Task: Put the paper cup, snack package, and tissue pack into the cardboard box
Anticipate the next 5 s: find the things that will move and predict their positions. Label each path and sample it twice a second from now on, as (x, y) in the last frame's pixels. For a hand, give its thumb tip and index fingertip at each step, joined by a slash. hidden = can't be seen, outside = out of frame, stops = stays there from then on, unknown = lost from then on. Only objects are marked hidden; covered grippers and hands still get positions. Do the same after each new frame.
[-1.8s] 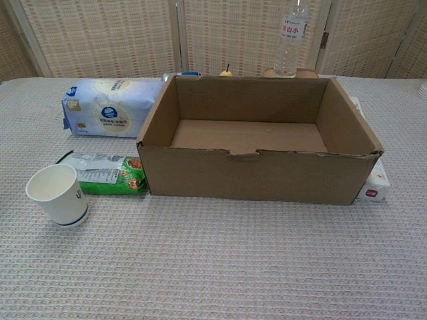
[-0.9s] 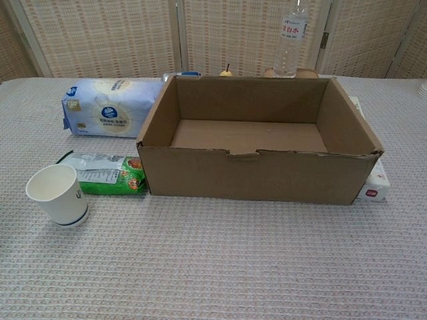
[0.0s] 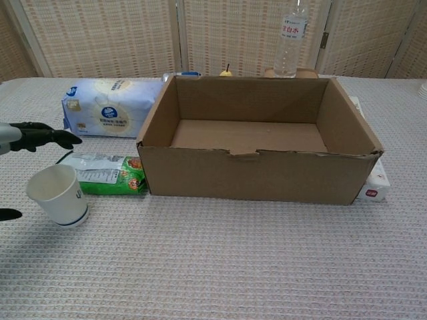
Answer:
white paper cup: (59, 195) (59, 195) (59, 195) (56, 196) (48, 179) (52, 102) (140, 77) (224, 90) (261, 125) (258, 124) (263, 126)
robot hand: (21, 214)/(81, 141) (26, 221)/(83, 157) (34, 221)/(84, 167) (40, 219)/(81, 175) (40, 195)/(71, 162) (41, 118)/(77, 90) (126, 90)/(172, 47) (182, 82)/(236, 25) (103, 71)/(152, 12) (34, 136)/(81, 77) (56, 173)/(96, 121)

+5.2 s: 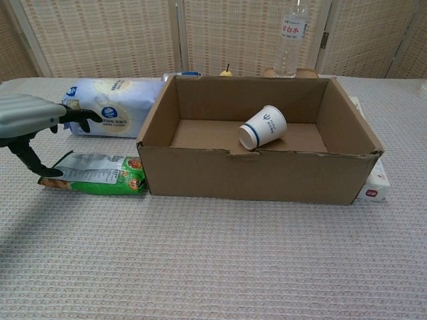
green snack package: (95, 173) (95, 173) (93, 173) (81, 172) (66, 156) (64, 107) (137, 52) (241, 62) (235, 130) (232, 149) (232, 149)
robot hand: (63, 174)/(102, 121) (71, 186)/(109, 131) (81, 188)/(113, 137) (75, 184)/(95, 146) (59, 169)/(75, 135) (55, 120)/(72, 82) (132, 68)/(148, 25) (232, 82)/(243, 36) (195, 95)/(228, 36) (128, 96)/(164, 42) (115, 111)/(144, 63)

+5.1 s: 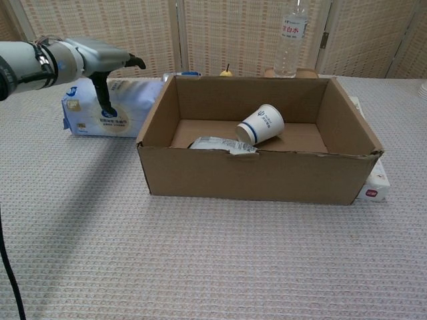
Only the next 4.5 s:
light blue tissue pack: (112, 107) (112, 107) (110, 108) (112, 83) (144, 23) (221, 35) (259, 87) (237, 124) stops
robot hand: (116, 115)/(145, 68) (109, 116)/(135, 73) (98, 124)/(126, 83) (101, 95)/(121, 57) (129, 34)/(149, 0) (200, 44)/(227, 16) (231, 94)/(266, 36) (189, 66)/(228, 1) outside outside

